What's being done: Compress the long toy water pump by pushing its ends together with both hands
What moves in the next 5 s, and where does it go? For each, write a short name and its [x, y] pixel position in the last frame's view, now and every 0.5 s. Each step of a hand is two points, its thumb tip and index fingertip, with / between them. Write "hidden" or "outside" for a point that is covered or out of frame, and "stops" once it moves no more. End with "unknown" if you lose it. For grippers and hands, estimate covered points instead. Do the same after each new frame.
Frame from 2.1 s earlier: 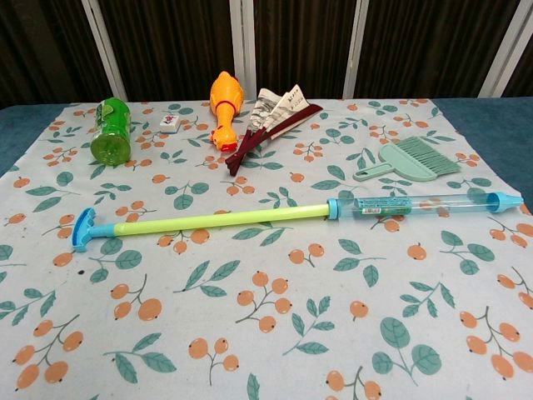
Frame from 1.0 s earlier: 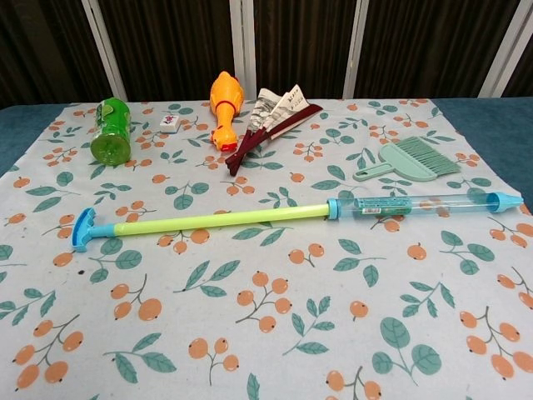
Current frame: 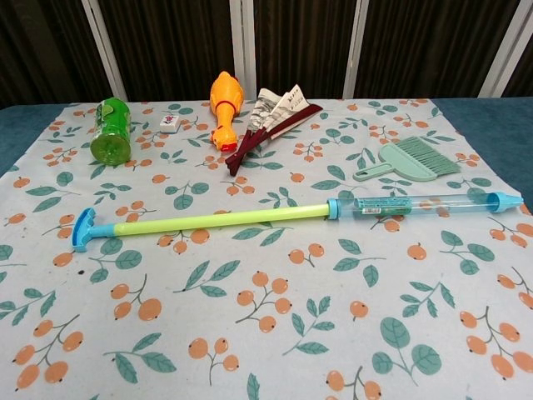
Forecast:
green and blue toy water pump: [300, 214] [300, 214] [300, 214] [300, 214] [299, 215] [298, 216] [300, 216] [297, 213] [291, 215] [288, 214] [286, 214]
left robot hand: outside [65, 205]/[81, 175] [107, 215]/[117, 195] [114, 226]/[122, 210] [117, 237]/[123, 222] [119, 237]/[123, 223] [115, 225]/[121, 212] [108, 213]/[114, 200] [100, 211]/[106, 198] [96, 208]/[103, 195] [95, 207]/[102, 194]
right robot hand: outside outside outside outside outside outside outside outside [491, 221]/[463, 161] [485, 224]/[468, 192] [493, 234]/[481, 206]

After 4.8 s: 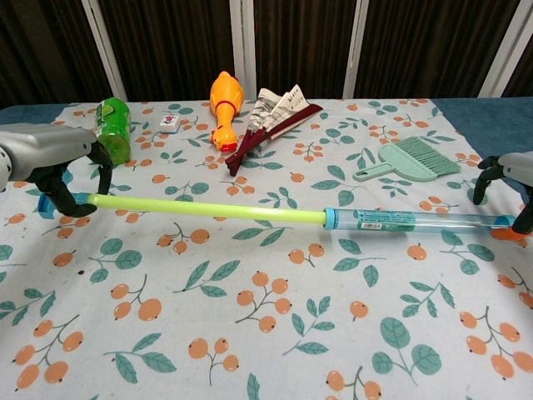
green and blue toy water pump: [287, 215] [284, 212] [283, 212] [279, 205] [277, 198] [279, 194] [282, 197] [282, 202] [289, 206] [287, 243] [288, 245]
left robot hand: [96, 208]/[102, 196] [93, 203]/[100, 191] [92, 202]/[99, 190] [91, 200]/[98, 187] [95, 198]/[102, 185] [114, 199]/[120, 185] [141, 204]/[146, 190] [161, 210]/[165, 195] [174, 219]/[177, 202] [166, 235]/[186, 186] [102, 214]/[134, 124]
right robot hand: [491, 233]/[476, 203] [497, 236]/[491, 212] [498, 237]/[498, 216] [496, 228]/[493, 207] [491, 217]/[485, 196] [475, 209]/[470, 187] [453, 211]/[446, 188] [431, 215]/[424, 192] [423, 216]/[415, 193] [430, 217]/[403, 153] [486, 222]/[456, 145]

